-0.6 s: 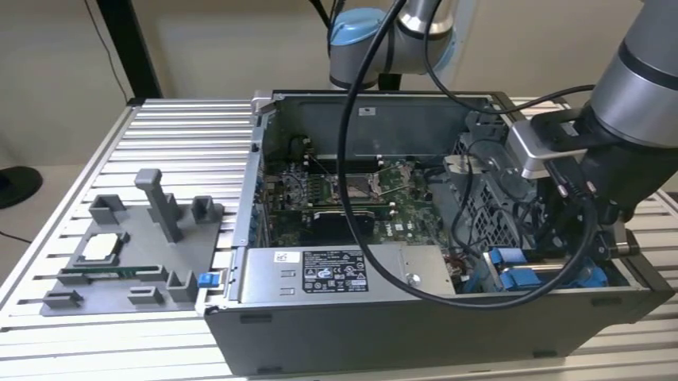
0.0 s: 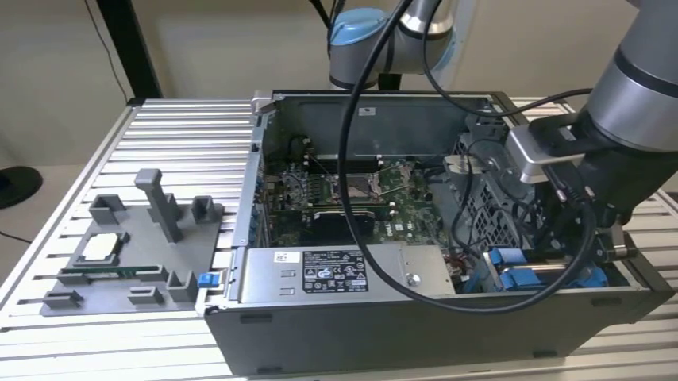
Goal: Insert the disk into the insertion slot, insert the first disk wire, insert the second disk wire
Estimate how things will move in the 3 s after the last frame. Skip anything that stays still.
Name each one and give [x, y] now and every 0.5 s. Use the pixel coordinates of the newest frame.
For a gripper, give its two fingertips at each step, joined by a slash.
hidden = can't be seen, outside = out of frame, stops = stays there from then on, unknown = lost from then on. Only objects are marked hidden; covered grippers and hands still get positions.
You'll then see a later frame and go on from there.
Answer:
gripper: [544, 244]/[544, 244] [543, 245]/[543, 245] [543, 245]/[543, 245] [533, 204]/[572, 270] [541, 191]/[583, 258] [548, 180]/[593, 247] [548, 180]/[593, 247]

